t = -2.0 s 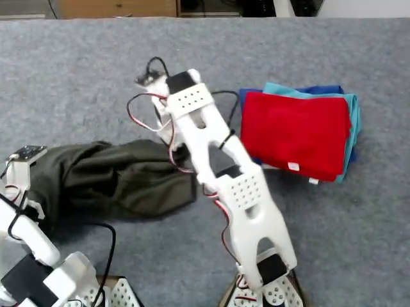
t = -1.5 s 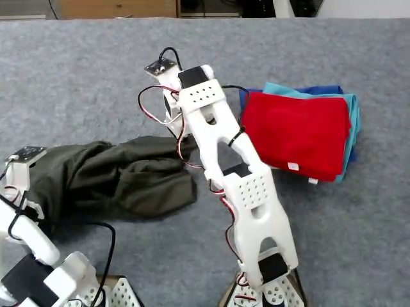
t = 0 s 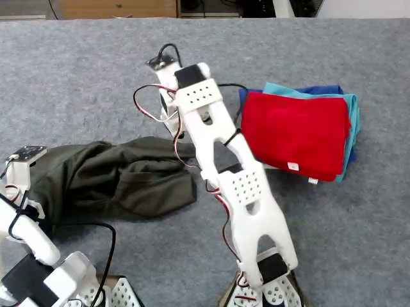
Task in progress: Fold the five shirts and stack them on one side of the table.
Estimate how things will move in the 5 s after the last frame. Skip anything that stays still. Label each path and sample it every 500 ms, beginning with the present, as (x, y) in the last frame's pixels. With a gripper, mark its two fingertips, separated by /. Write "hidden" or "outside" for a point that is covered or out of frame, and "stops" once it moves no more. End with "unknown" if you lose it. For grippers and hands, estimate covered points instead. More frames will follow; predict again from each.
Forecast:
dark olive green shirt: (108, 179) (108, 179) (108, 179) (108, 179) (108, 179) (108, 178) (115, 155) (120, 144) (123, 145) (128, 145) (130, 145)
left gripper: (42, 221)/(46, 217) (42, 221)/(46, 217) (42, 221)/(46, 217) (42, 221)/(46, 217) (42, 221)/(46, 217) (31, 209)/(36, 206) (18, 183)/(23, 179) (10, 161)/(18, 148) (10, 147)/(23, 123) (30, 144)/(39, 132) (38, 146)/(47, 137)
right gripper: (181, 147)/(195, 142) (188, 154)/(202, 149) (192, 157)/(205, 153) (194, 156)/(201, 154) (195, 156)/(201, 154) (189, 145)/(194, 143) (202, 93)/(209, 91) (213, 72)/(219, 71) (216, 77)/(223, 76) stops

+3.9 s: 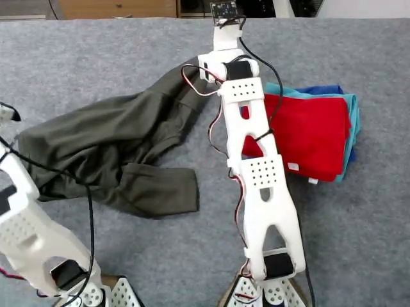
dark olive green shirt: (122, 145) (127, 145) (131, 145) (127, 147) stops
left gripper: (6, 147)/(19, 122) (26, 144)/(36, 130) (40, 144)/(48, 137) (29, 154)/(43, 139) (27, 157)/(40, 140) (34, 157)/(46, 144) (41, 157)/(51, 148) (33, 161)/(39, 155) (23, 157)/(33, 143) (27, 156)/(40, 141) (34, 157)/(41, 150)

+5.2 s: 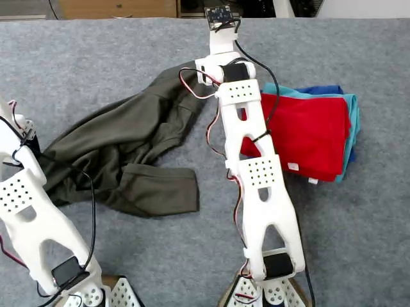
dark olive green shirt: (126, 147) (118, 146) (119, 146) (119, 146) (123, 148) (131, 150) (138, 153) (133, 154) (128, 154) stops
left gripper: (37, 157)/(41, 153) (13, 133)/(17, 129) (5, 137)/(19, 111) (8, 144)/(21, 123) (24, 150)/(36, 135) (59, 155)/(68, 147) (89, 162)/(96, 160) (77, 164)/(91, 159) (70, 135)/(98, 127) (62, 139)/(83, 133) (59, 140)/(74, 136)

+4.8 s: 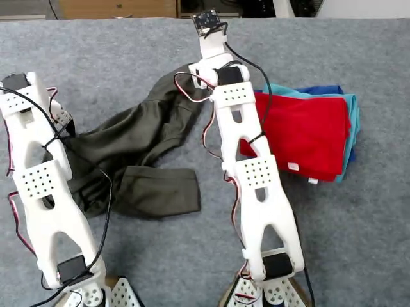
dark olive green shirt: (128, 154) (128, 154) (127, 154) (122, 132) (119, 82) (161, 113) (189, 166) (137, 142) (128, 125) (131, 126) (147, 121)
left gripper: (58, 141)/(74, 136) (62, 140)/(73, 136) (60, 138)/(66, 135) (44, 134)/(49, 132) outside outside outside (2, 124)/(7, 122) (7, 89)/(12, 86) (14, 90)/(20, 86) outside

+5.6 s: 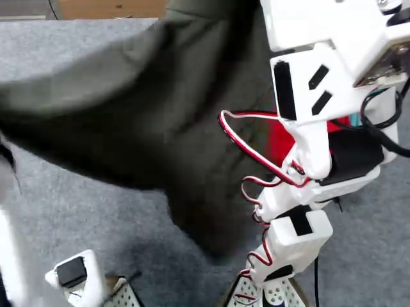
dark olive green shirt: (167, 115) (147, 90) (122, 125) (119, 106) (124, 114) (124, 118) (122, 121) stops
left gripper: outside outside outside (6, 93)/(12, 90) (9, 93)/(27, 78) (27, 114)/(48, 103) (48, 141)/(71, 138) (56, 132)/(78, 129) (60, 116)/(82, 110) (66, 110)/(85, 103) (78, 137)/(89, 134)
right gripper: outside outside outside outside (204, 18)/(210, 16) (206, 28)/(212, 26) (208, 40)/(214, 38) stops

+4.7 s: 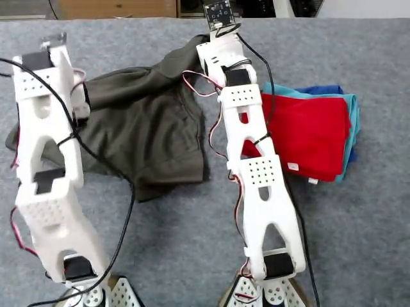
dark olive green shirt: (120, 122) (120, 122) (122, 114) (123, 112) (125, 111) (125, 111) (125, 111) (125, 111) (125, 111) (125, 111) (123, 118)
left gripper: (69, 125)/(87, 120) (83, 146)/(91, 144) (83, 110)/(90, 107) (66, 95)/(79, 90) (53, 107)/(76, 102) (60, 133)/(82, 132) (58, 133)/(80, 128) (52, 133)/(72, 127) (64, 139)/(79, 134) (64, 134)/(71, 132) (21, 142)/(27, 138)

